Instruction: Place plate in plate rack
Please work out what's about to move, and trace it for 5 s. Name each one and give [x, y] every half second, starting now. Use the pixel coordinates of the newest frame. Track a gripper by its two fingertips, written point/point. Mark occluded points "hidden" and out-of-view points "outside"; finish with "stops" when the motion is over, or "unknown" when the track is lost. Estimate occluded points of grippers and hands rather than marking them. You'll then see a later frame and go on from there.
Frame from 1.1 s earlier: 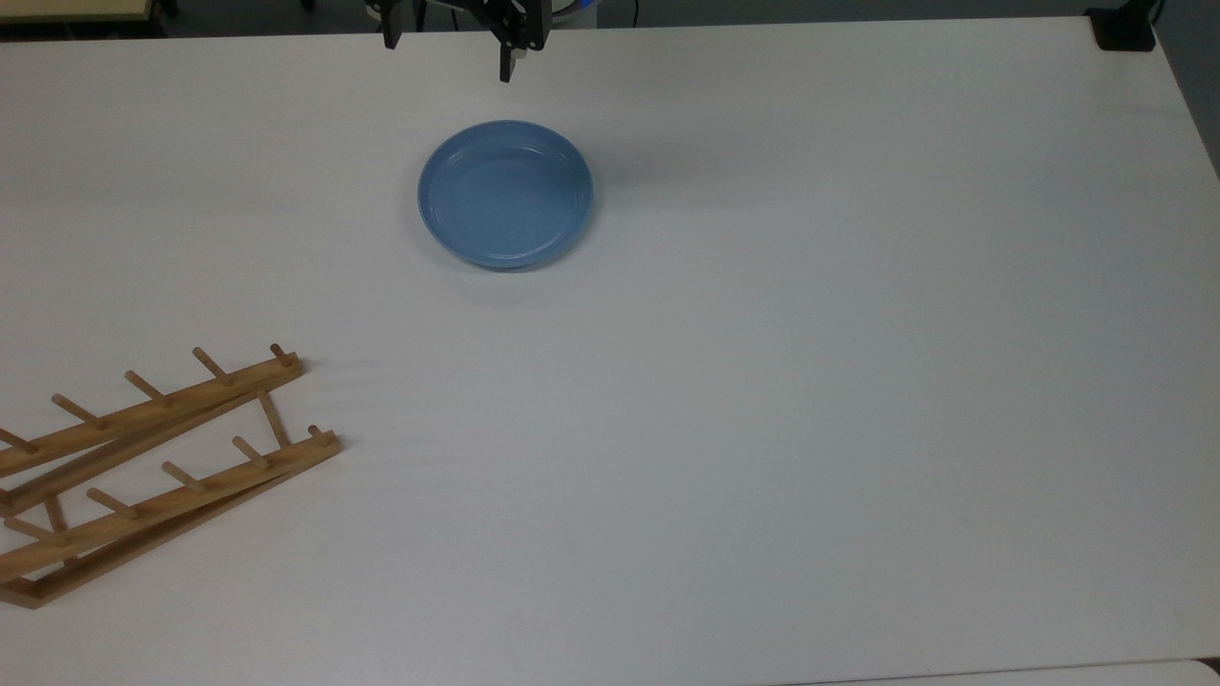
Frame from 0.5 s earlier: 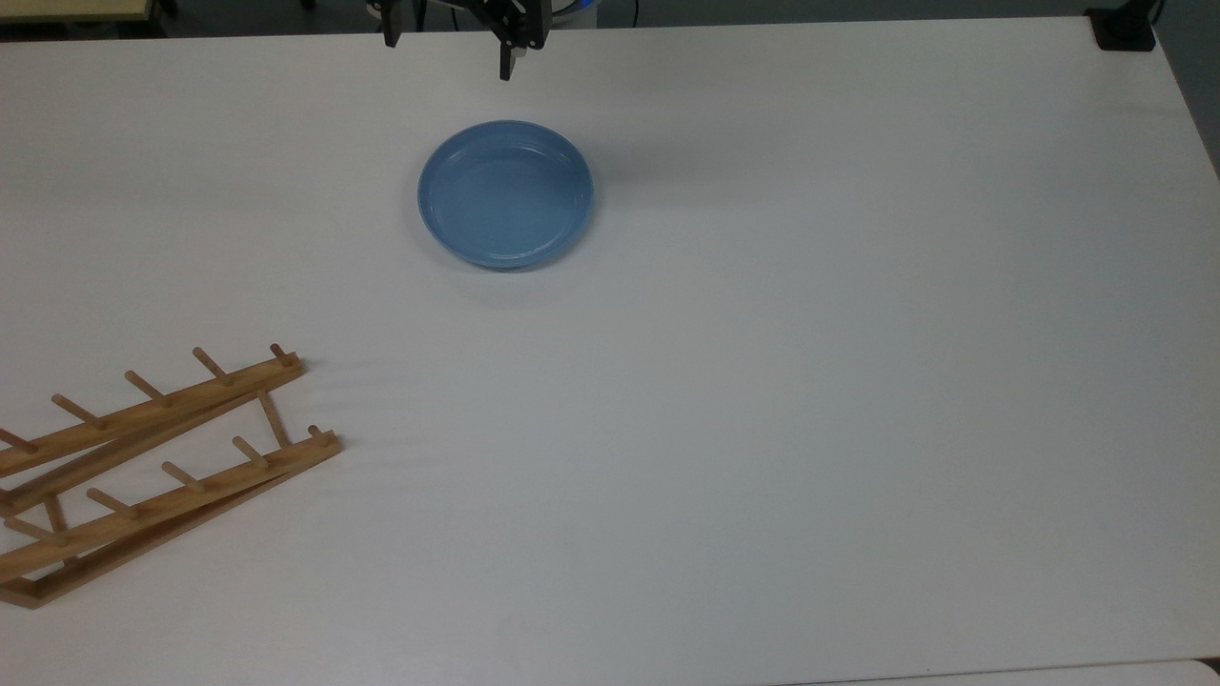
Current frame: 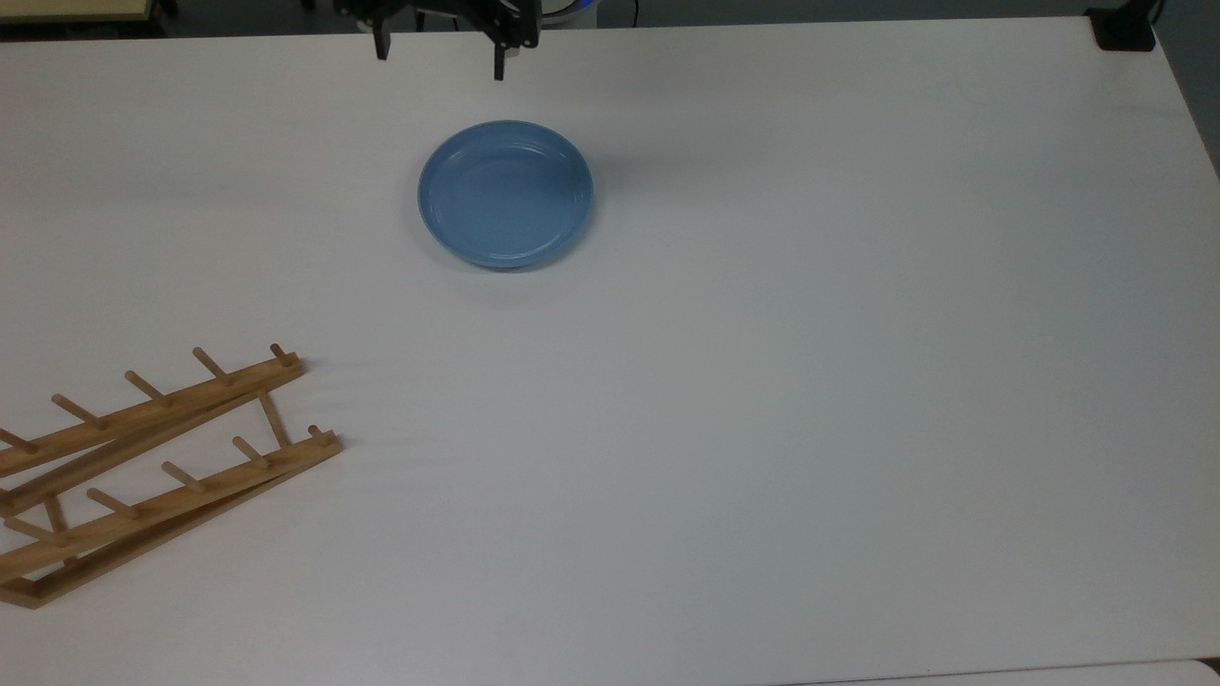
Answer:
blue plate: [505, 194] [505, 194] [505, 194] [501, 190] [476, 215] [413, 234] [249, 273] [99, 302] [78, 337] [137, 393] [161, 409]
gripper: [390, 52]/[496, 71] [349, 138]/[438, 124] [392, 196]/[432, 187] [409, 206]/[430, 200] [396, 217]/[402, 216] [310, 222]/[315, 222] [115, 228]/[122, 229] outside outside [49, 303]/[55, 307] [62, 317]/[86, 331]

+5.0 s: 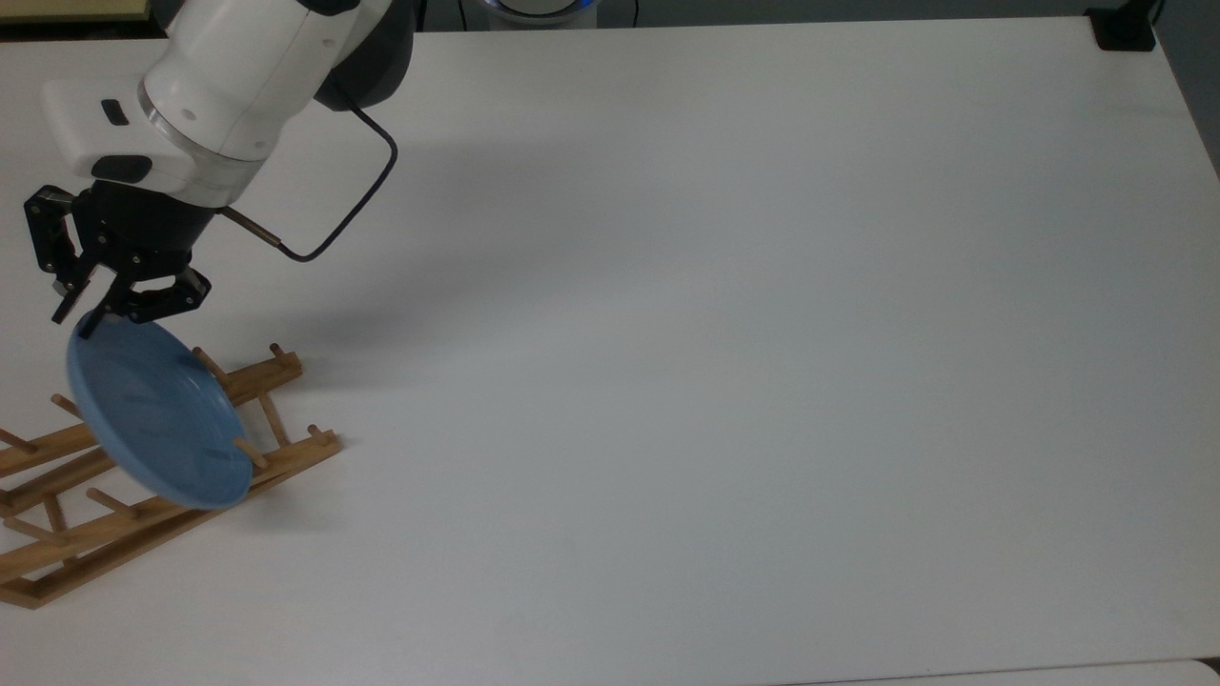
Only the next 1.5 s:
gripper: [65, 319]/[81, 328] [35, 295]/[116, 341] [116, 271]/[213, 328] [339, 131]/[447, 156]

